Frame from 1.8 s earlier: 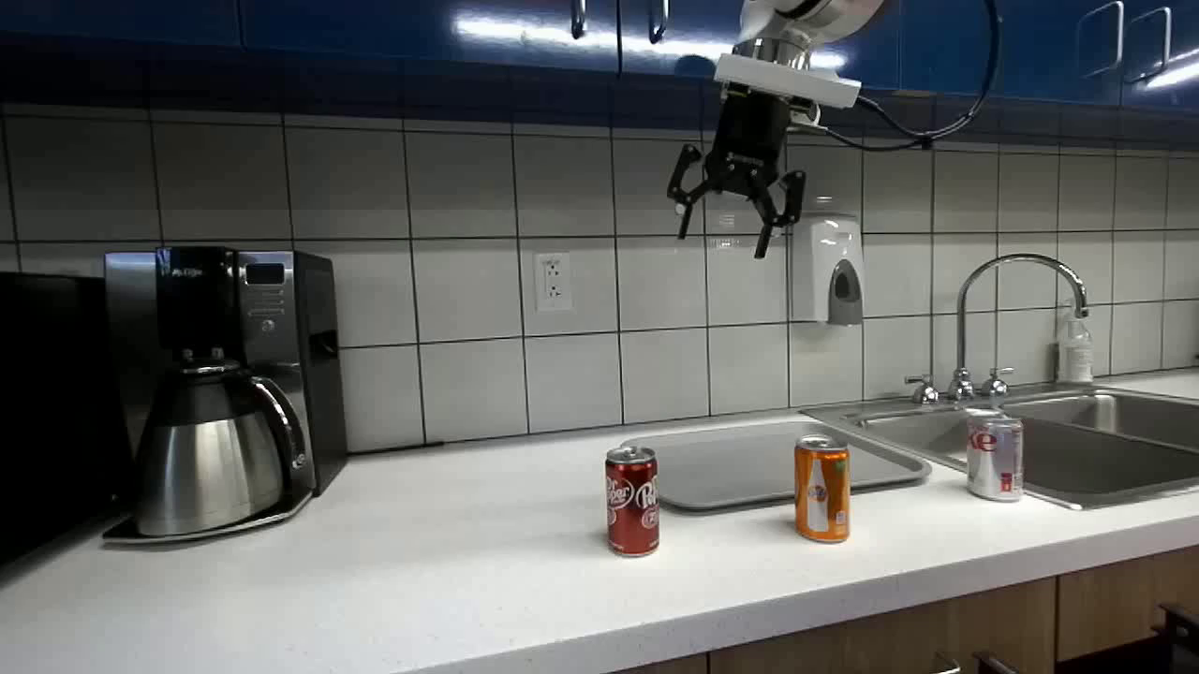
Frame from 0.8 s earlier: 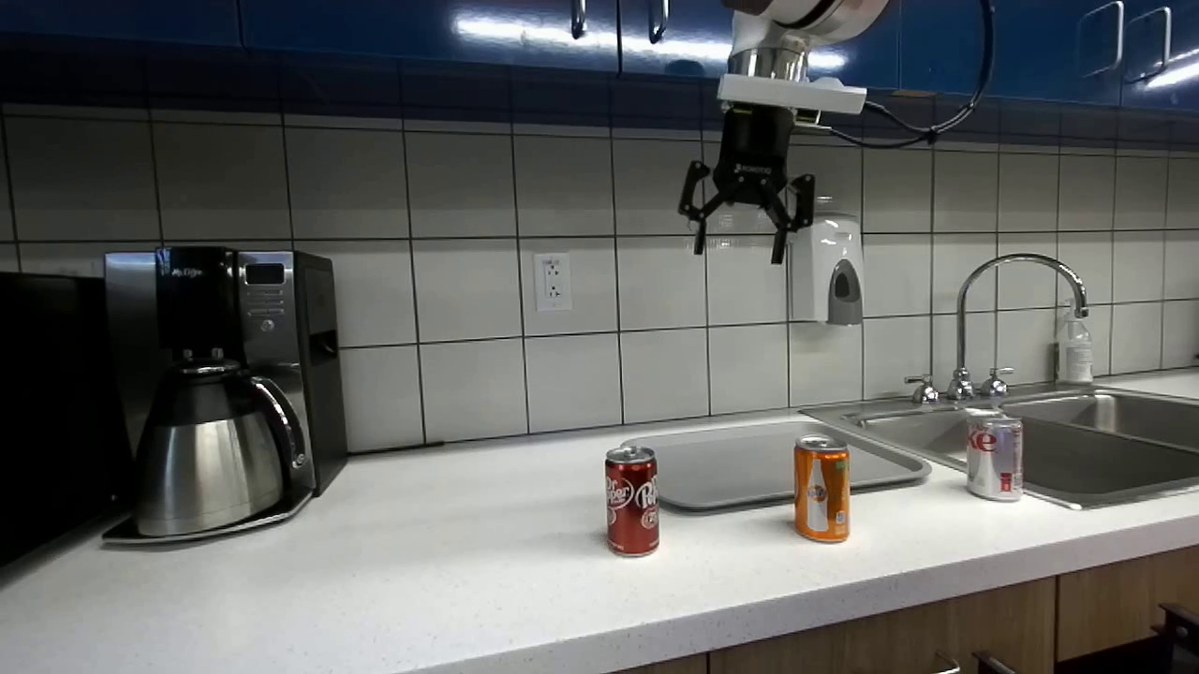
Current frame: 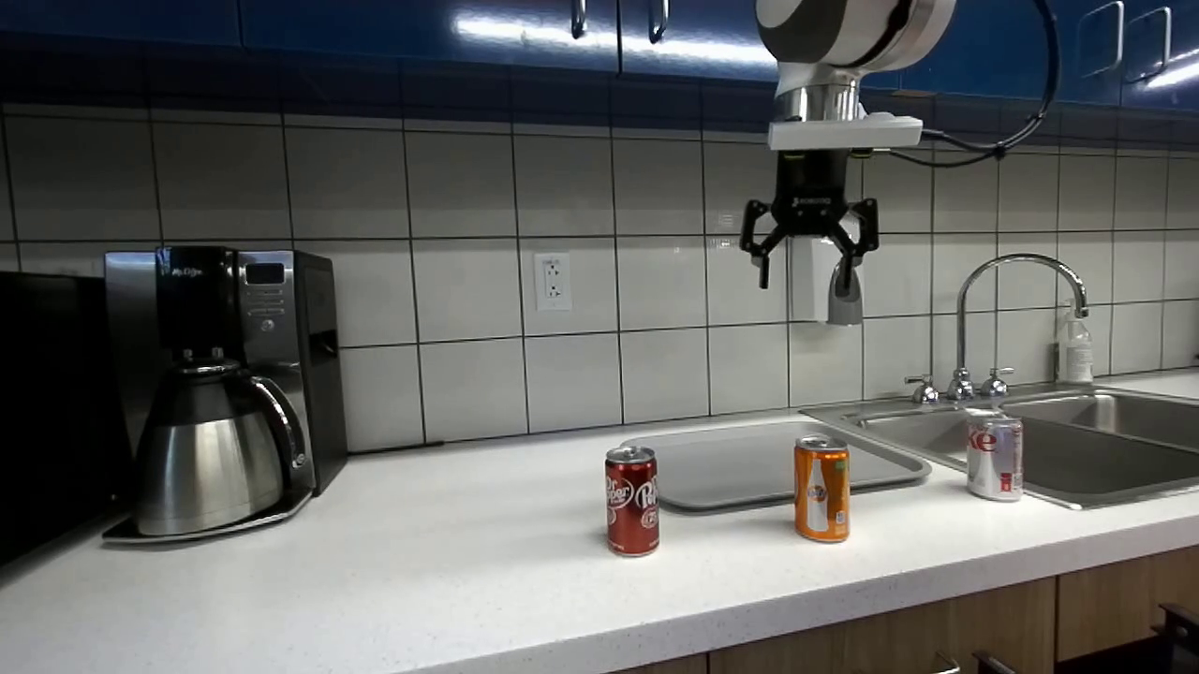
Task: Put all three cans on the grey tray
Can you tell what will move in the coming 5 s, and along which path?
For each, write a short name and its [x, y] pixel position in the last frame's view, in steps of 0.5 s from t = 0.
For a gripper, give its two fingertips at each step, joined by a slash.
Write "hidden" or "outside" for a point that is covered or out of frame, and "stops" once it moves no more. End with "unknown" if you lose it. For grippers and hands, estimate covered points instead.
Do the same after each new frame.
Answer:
gripper: [841, 288]/[768, 288] [898, 296]/[821, 297] [957, 312]/[876, 312] [1020, 324]/[932, 324] [1054, 343]/[963, 342] [1049, 375]/[960, 372] [1041, 399]/[955, 395] [1036, 409]/[952, 405] [1046, 416]/[960, 412] [1038, 430]/[954, 426] [1040, 439]/[957, 435]

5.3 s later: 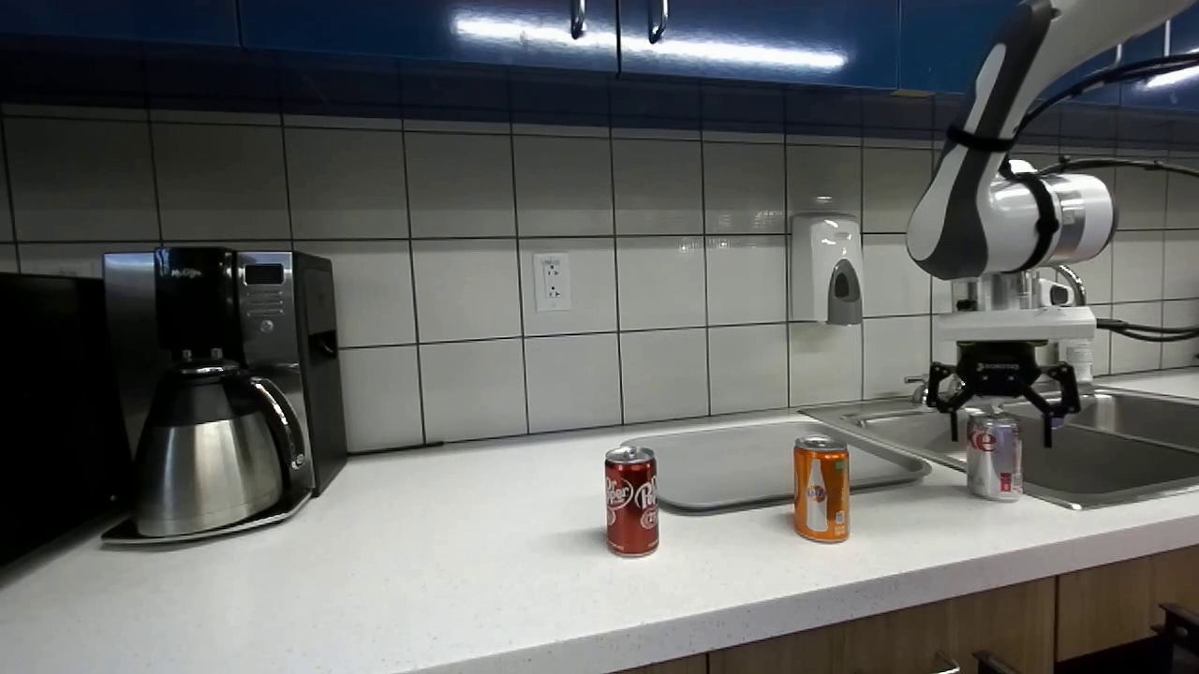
silver Diet Coke can: [995, 457] [1000, 458] [995, 453] [963, 429] [931, 404] [894, 407] [877, 422] [874, 430] stops
gripper: [1044, 444]/[960, 440] [1029, 454]/[973, 451] [1024, 449]/[969, 446] [993, 416]/[942, 413] [957, 401]/[909, 398] [919, 406]/[874, 402] [903, 422]/[860, 418] [900, 428]/[854, 423] [903, 414]/[840, 409] [889, 383]/[828, 377] [868, 357]/[808, 350]

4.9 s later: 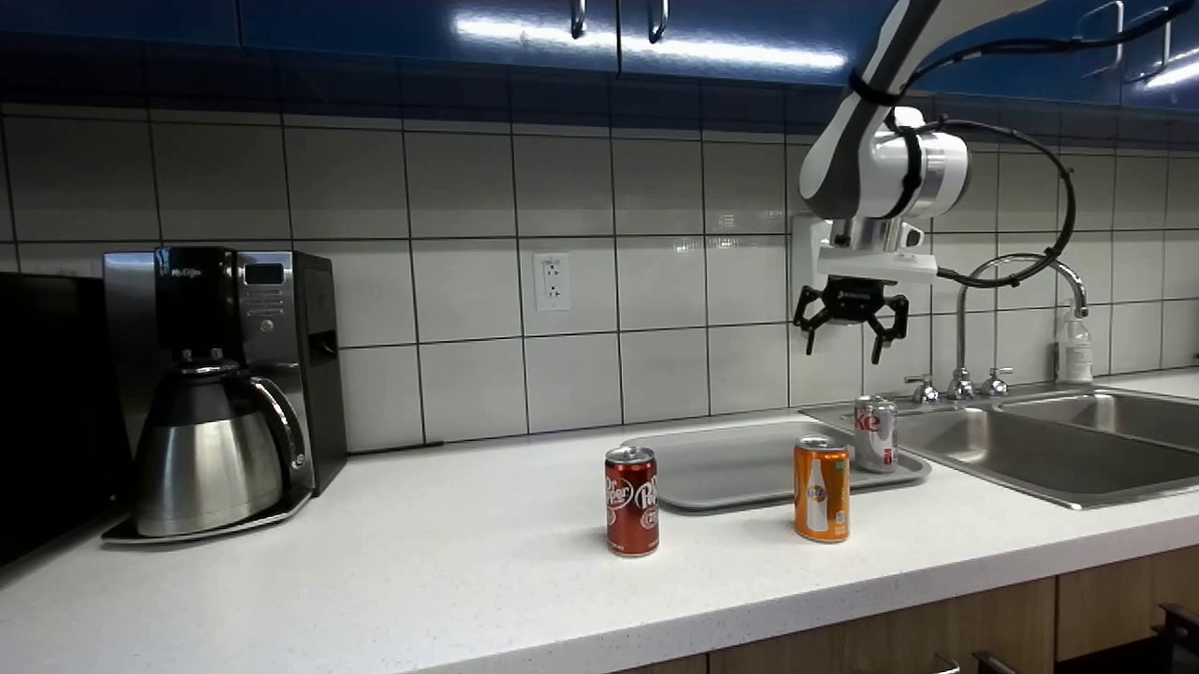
gripper: [872, 361]/[812, 354] [851, 349]/[790, 339] [834, 345]/[772, 333] [850, 357]/[785, 348] [852, 364]/[790, 363] [844, 375]/[783, 378] [854, 397]/[792, 403] [866, 412]/[807, 422] [872, 425]/[814, 438] [876, 442]/[819, 457] [874, 460]/[819, 477]

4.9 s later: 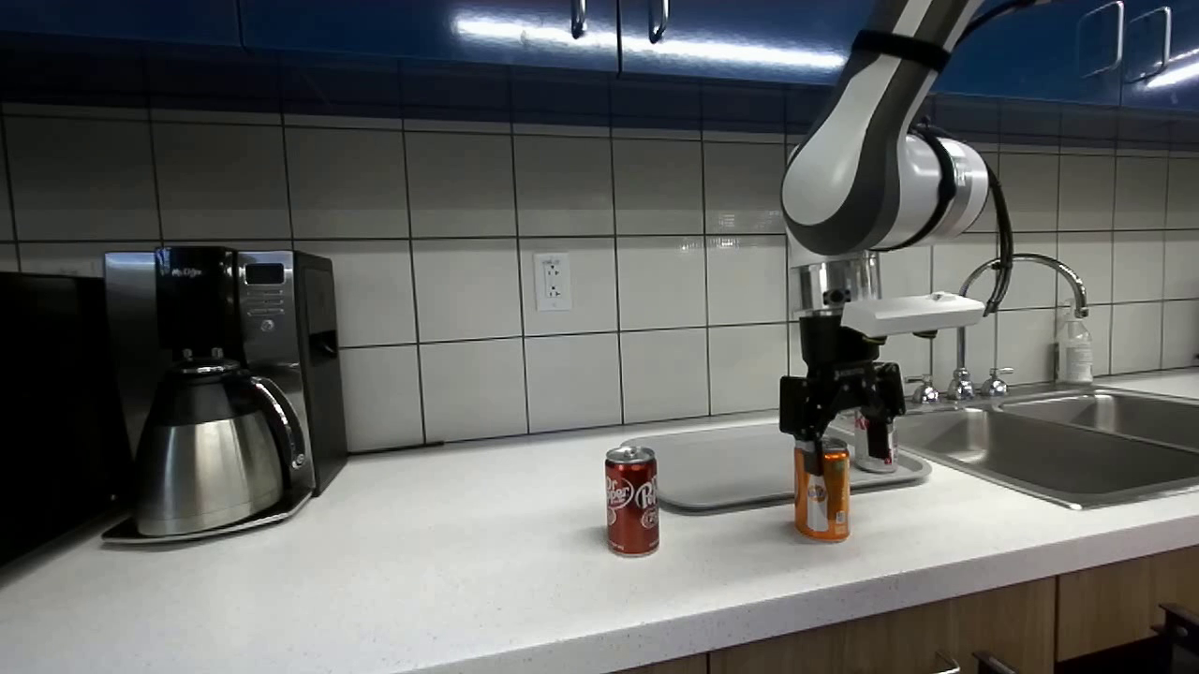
orange soda can: [822, 489] [822, 489] [822, 489] [824, 489] [822, 487] [816, 476] [809, 458] [813, 444] stops
gripper: [875, 456]/[819, 472] [871, 468]/[817, 486] [864, 472]/[811, 490] [851, 483]/[814, 495] [849, 483]/[814, 495] [841, 471]/[805, 482] [833, 449]/[798, 460] [838, 439]/[802, 448] [843, 429]/[807, 437] [841, 433]/[805, 440] [837, 440]/[801, 447]

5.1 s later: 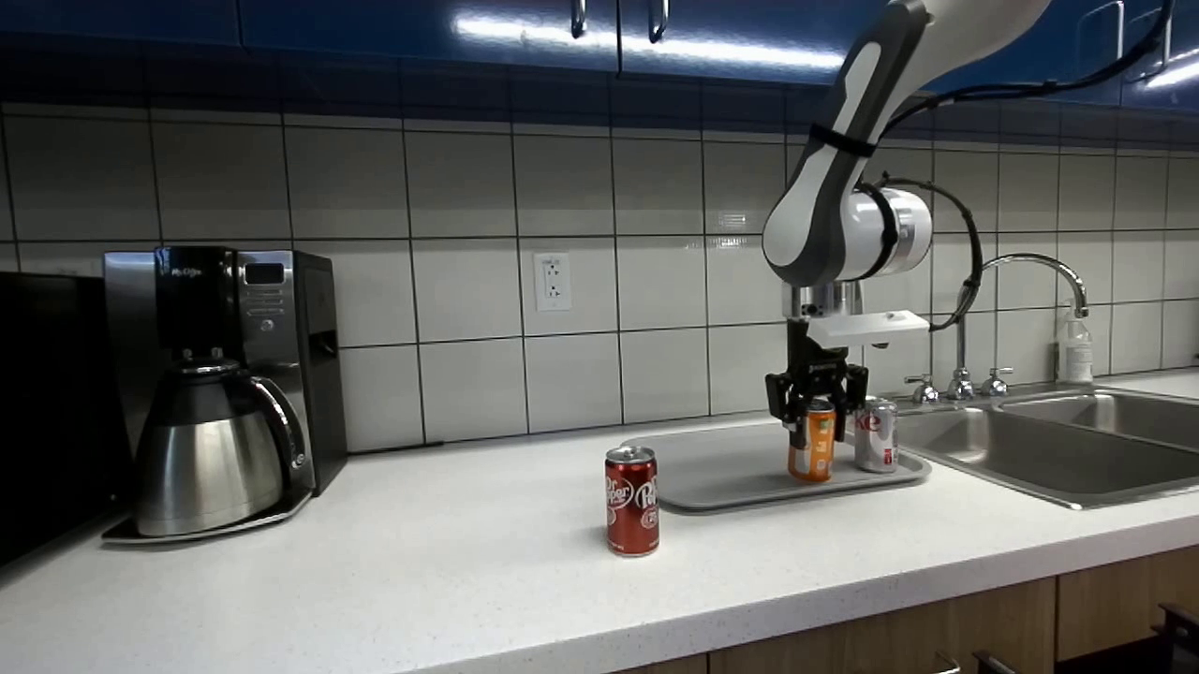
gripper: [835, 440]/[800, 447] [826, 441]/[790, 448] [828, 427]/[778, 436] [821, 403]/[771, 411] [809, 373]/[759, 379] [792, 361]/[738, 361] [772, 349]/[716, 348] [740, 333]/[684, 333] [743, 336]/[687, 337] [739, 338]/[683, 340] [708, 334]/[652, 344]

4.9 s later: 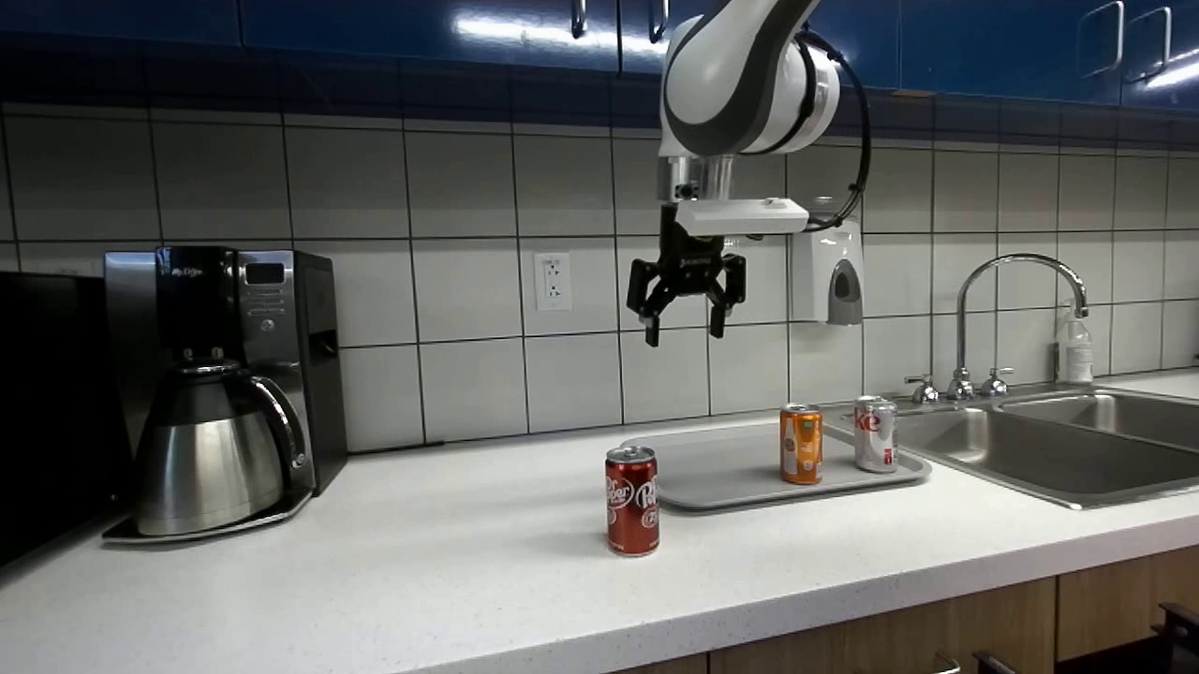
gripper: [712, 335]/[656, 344] [690, 342]/[633, 355] [667, 359]/[608, 371] [652, 379]/[592, 391] [642, 410]/[580, 424] [649, 431]/[587, 446] [656, 452]/[595, 470] [667, 474]/[606, 494] [665, 482]/[607, 501] [651, 492]/[611, 505] [644, 480]/[604, 493]

